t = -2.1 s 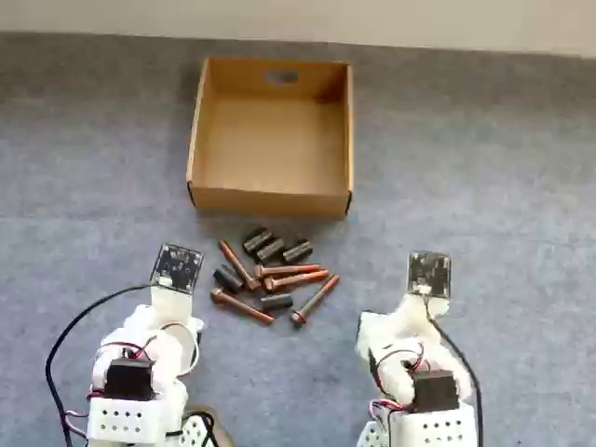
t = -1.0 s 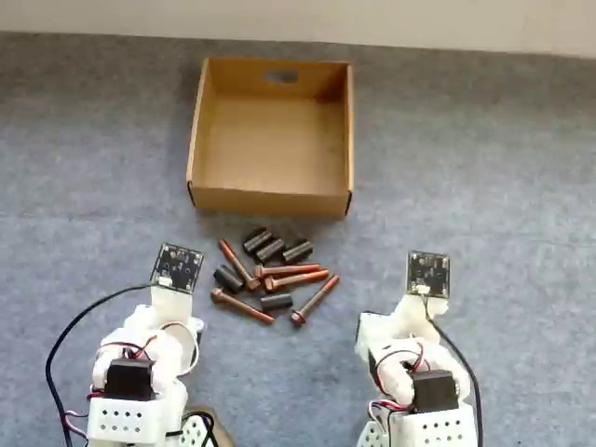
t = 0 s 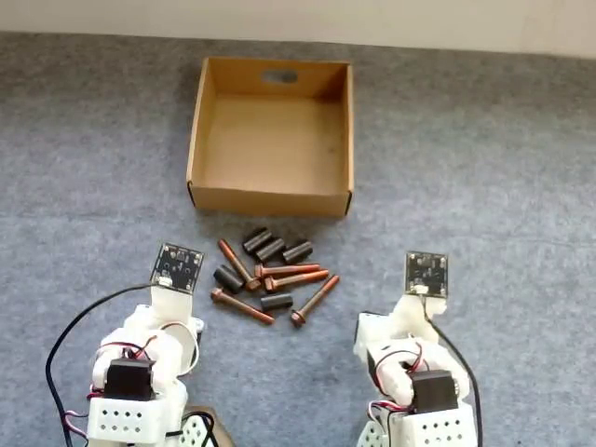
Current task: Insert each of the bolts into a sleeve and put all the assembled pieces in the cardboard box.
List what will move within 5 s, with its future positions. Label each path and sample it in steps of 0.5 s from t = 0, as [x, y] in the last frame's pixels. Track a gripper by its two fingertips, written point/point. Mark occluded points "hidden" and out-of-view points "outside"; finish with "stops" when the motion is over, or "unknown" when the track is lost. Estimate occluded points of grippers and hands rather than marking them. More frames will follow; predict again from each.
black sleeve: [277, 302] [277, 302] [277, 302] [277, 302] hidden hidden hidden hidden hidden [262, 304] [262, 304]
right gripper: [363, 316]/[371, 316] [332, 328]/[339, 325] [333, 284]/[341, 280] [335, 289]/[345, 281] [306, 298]/[316, 286] [276, 307]/[288, 290] [256, 314]/[269, 292] [256, 312]/[270, 289] [264, 307]/[279, 285] [274, 307]/[290, 285] [277, 308]/[293, 286]

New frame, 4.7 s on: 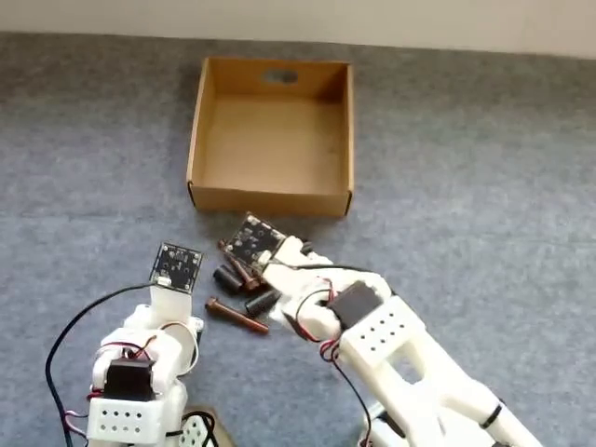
black sleeve: [262, 304] [262, 304] [262, 304] [262, 304] [262, 304] [262, 304] hidden hidden hidden [285, 297] [285, 297]
copper bolt: hidden hidden hidden hidden hidden hidden hidden [314, 301] hidden [326, 314] hidden
left gripper: [173, 322]/[181, 324] [173, 322]/[181, 324] [173, 322]/[181, 324] [173, 322]/[181, 324] [148, 324]/[155, 324] [110, 326]/[117, 324] stops
right gripper: [278, 305]/[294, 284] [276, 309]/[292, 288] [273, 312]/[289, 290] [279, 310]/[295, 288] [283, 309]/[298, 288] [271, 310]/[286, 288] [252, 313]/[266, 291] [253, 317]/[265, 294] [267, 309]/[278, 289] [352, 293]/[367, 280] [317, 308]/[333, 289]

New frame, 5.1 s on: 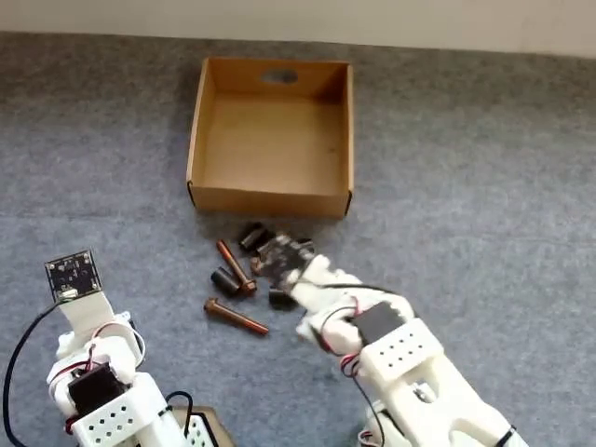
black sleeve: [285, 297] hidden hidden hidden hidden hidden hidden hidden hidden hidden [354, 277]
left gripper: [111, 327]/[118, 325] [111, 327]/[118, 325] [111, 327]/[118, 325] [111, 327]/[118, 325] [111, 327]/[118, 325] [111, 327]/[118, 325] [111, 327]/[118, 325] [111, 327]/[118, 325] [117, 323]/[124, 321] [132, 312]/[140, 311] [147, 302]/[155, 302]
right gripper: [304, 313]/[319, 291] [283, 312]/[297, 286] [275, 313]/[287, 286] [280, 311]/[288, 293] [378, 275]/[395, 265] [387, 298]/[405, 290] [389, 298]/[407, 288] [384, 290]/[402, 281] [374, 284]/[393, 277] [357, 282]/[378, 276] [340, 280]/[363, 275]

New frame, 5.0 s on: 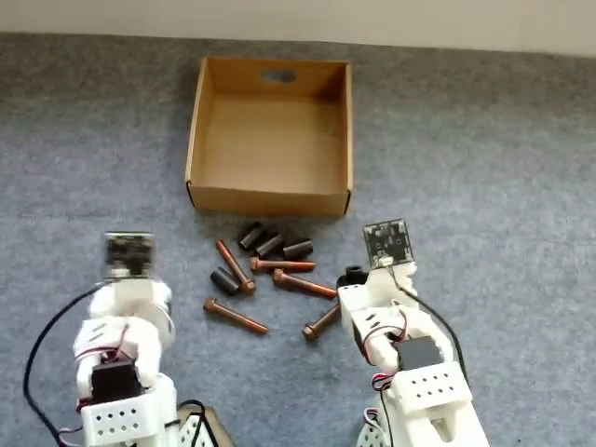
copper bolt: [236, 316] [236, 316] [236, 316] [236, 316] [236, 316] [236, 316] [235, 316] [234, 319] [228, 311] [227, 298] [225, 294]
left gripper: [147, 302]/[155, 302] [140, 299]/[153, 294] [132, 297]/[151, 287] [125, 294]/[149, 279] [183, 308]/[222, 296] [189, 315]/[230, 307] [182, 311]/[220, 296] [191, 311]/[220, 305] [196, 302]/[210, 302] [197, 287]/[208, 289] [194, 289]/[221, 290]

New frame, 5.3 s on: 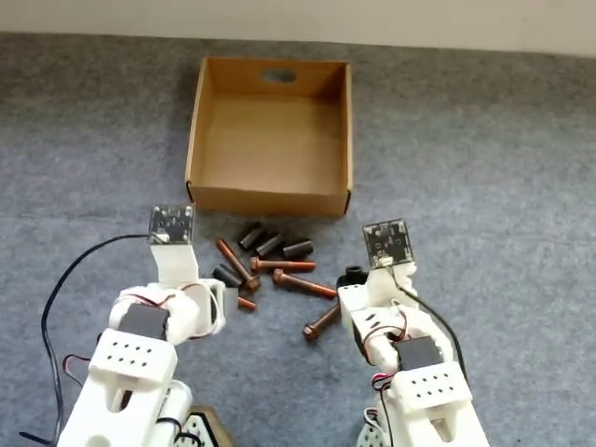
copper bolt: [224, 296] [224, 296] [224, 296] [224, 297] [224, 298] [223, 296] hidden hidden [162, 278] [164, 279] [167, 280]
left gripper: [190, 296]/[235, 295] [199, 310]/[247, 297] [200, 309]/[251, 289] [203, 305]/[252, 289] [209, 302]/[252, 296] [209, 297]/[245, 291] [210, 291]/[223, 292] [182, 276]/[194, 278] [161, 263]/[172, 267] [164, 262]/[175, 267] [168, 261]/[178, 266]

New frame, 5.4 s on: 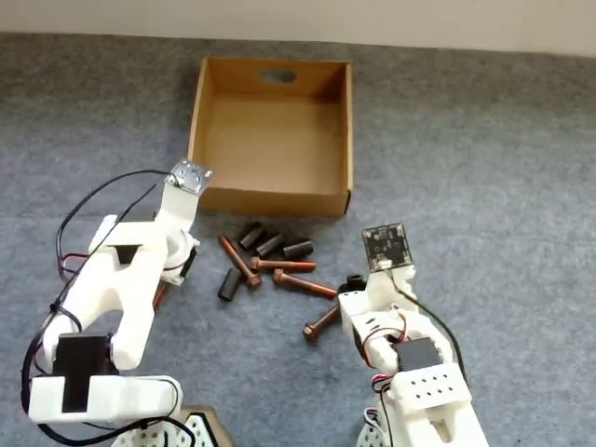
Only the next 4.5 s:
copper bolt: [169, 280] hidden hidden [191, 198] [188, 188] [214, 162] [282, 162] [297, 166] [311, 183] [312, 191]
black sleeve: [355, 284] [355, 283] [346, 259] [329, 232] [307, 238] [306, 233] [306, 233] [306, 233] hidden hidden
left gripper: [170, 261]/[181, 265] [168, 223]/[178, 226] [173, 199]/[184, 200] [181, 190]/[193, 189] [174, 181]/[189, 179] [196, 153]/[213, 149] [275, 151]/[292, 152] [290, 154]/[308, 156] [304, 170]/[322, 175] [305, 181]/[324, 185]
right gripper: [341, 287]/[364, 281] [341, 286]/[364, 280] [332, 261]/[356, 254] [314, 233]/[339, 223] [293, 238]/[318, 228] [292, 231]/[317, 221] stops

